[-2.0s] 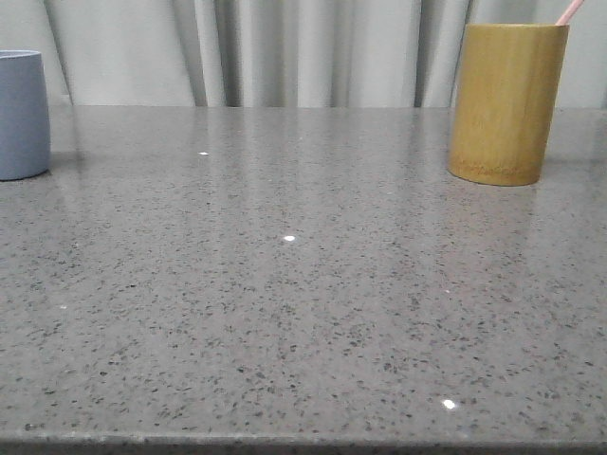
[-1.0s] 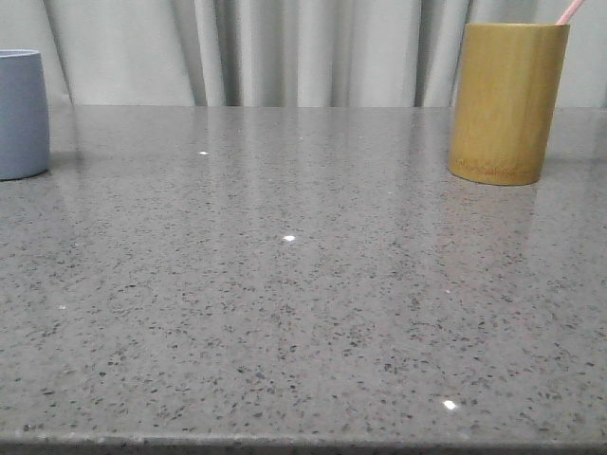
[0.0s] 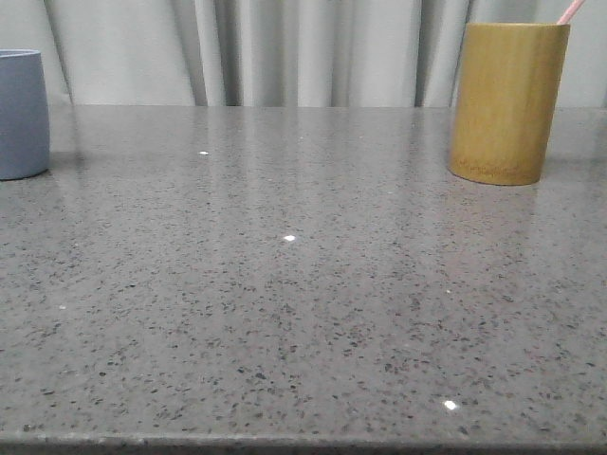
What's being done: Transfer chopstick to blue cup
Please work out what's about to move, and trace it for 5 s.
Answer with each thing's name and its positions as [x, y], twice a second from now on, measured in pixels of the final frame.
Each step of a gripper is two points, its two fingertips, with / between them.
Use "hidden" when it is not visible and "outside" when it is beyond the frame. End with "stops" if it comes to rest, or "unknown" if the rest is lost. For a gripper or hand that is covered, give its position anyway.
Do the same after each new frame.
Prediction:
blue cup: [13, 115] [13, 115] [13, 115] [13, 115] [13, 115] [13, 115] [16, 107] [31, 68] [162, 47] [258, 85] [271, 111]
left gripper: outside outside outside outside outside outside outside outside outside [226, 51]/[242, 45] [226, 69]/[242, 64]

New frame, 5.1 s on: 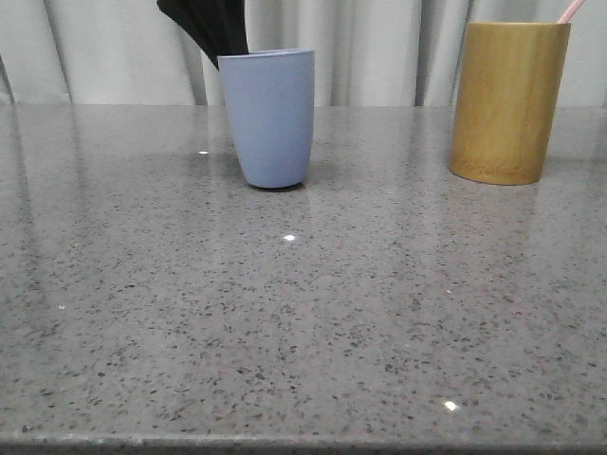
left gripper: [227, 73]/[242, 68] [220, 75]/[251, 70] [205, 47]/[264, 42] [199, 6]/[268, 0] outside outside outside outside outside outside outside

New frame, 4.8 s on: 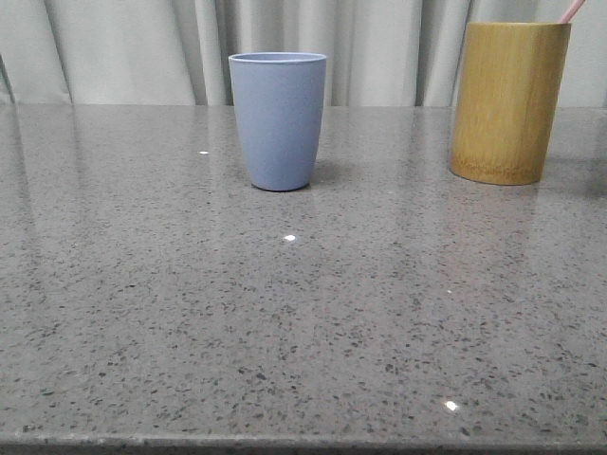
pink chopstick: [554, 38] [549, 37] [558, 18] [526, 8] hidden hidden [286, 24] [296, 42] [312, 49] [317, 51] [317, 52]

